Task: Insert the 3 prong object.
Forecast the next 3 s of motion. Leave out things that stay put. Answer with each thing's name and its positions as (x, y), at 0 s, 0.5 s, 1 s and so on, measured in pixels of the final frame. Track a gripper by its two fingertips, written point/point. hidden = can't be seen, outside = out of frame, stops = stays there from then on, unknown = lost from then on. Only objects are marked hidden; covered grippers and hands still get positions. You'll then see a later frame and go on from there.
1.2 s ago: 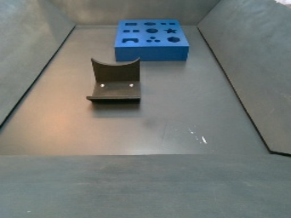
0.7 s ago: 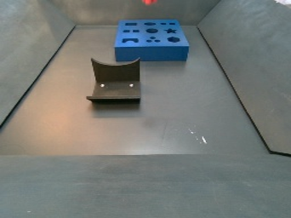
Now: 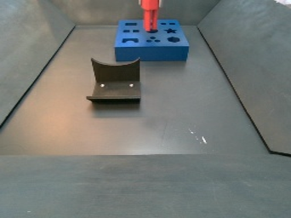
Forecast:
red three-prong peg: (151, 11) (151, 16) (152, 20) (154, 22) (153, 22) (152, 24) (152, 30)
robot gripper: (140, 4)/(161, 6) (141, 9)/(161, 12) (142, 14)/(161, 17) (145, 16)/(163, 19) (147, 16)/(162, 20) (147, 19)/(160, 23) (147, 27)/(160, 31)

